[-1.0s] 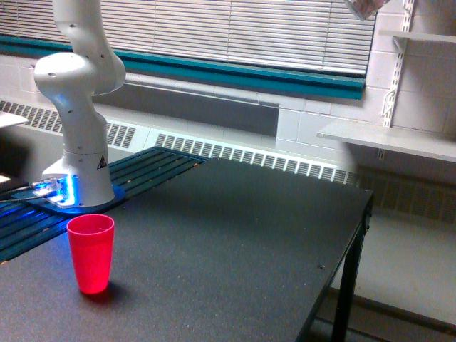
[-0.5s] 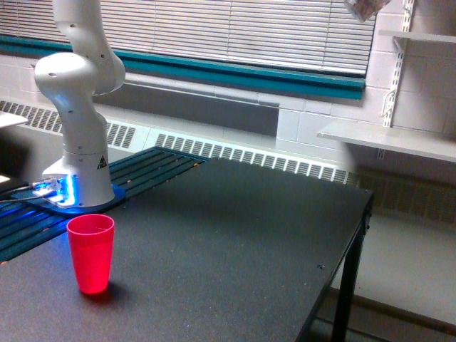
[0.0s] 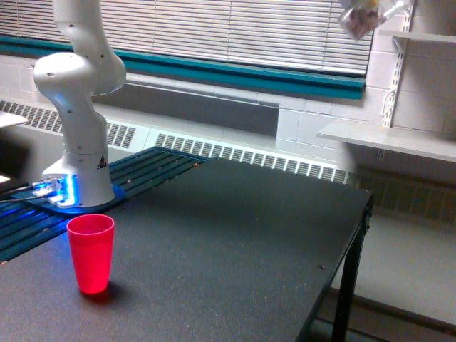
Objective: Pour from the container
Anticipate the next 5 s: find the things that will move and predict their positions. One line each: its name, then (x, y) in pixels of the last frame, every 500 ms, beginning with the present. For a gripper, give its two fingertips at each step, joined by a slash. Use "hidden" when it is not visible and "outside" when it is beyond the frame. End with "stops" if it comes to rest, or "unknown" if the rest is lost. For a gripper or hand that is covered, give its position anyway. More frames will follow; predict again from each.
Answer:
clear plastic cup: (374, 7) (325, 39) (277, 70) (222, 109) (152, 163) (115, 171) (85, 174) (62, 177) (41, 186) (35, 194) (38, 195)
wrapped candies: (360, 23) (311, 56) (262, 89) (207, 128) (137, 178) (98, 186) (67, 186) (42, 188) (22, 195) (16, 202) (20, 202)
gripper: (374, 12)/(373, 13) (332, 58)/(332, 59) (277, 82)/(278, 83) (223, 114)/(224, 115) (149, 172)/(150, 173) (111, 176)/(114, 177) (81, 178)/(83, 179) (56, 180)/(59, 181) (34, 187)/(36, 188) (26, 198)/(28, 199) (37, 200)/(39, 200)

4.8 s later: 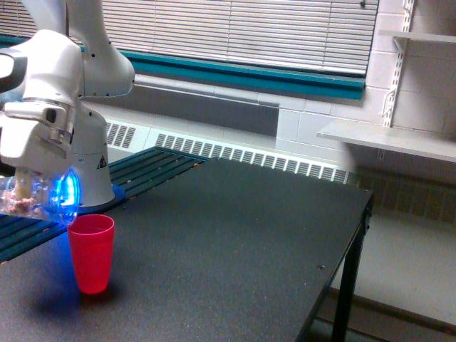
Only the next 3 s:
clear plastic cup: (36, 196) (43, 193) (48, 190) (43, 188) (39, 187) stops
wrapped candies: (17, 204) (25, 199) (31, 196) (28, 195) (44, 201) (69, 211) hidden
red plastic cup: (91, 253) (91, 253) (91, 253) (91, 253) (91, 253) (96, 254) (102, 254)
gripper: (31, 199)/(33, 199) (43, 200)/(44, 200) (44, 192)/(45, 192) (40, 191)/(41, 191) (35, 189)/(35, 190) stops

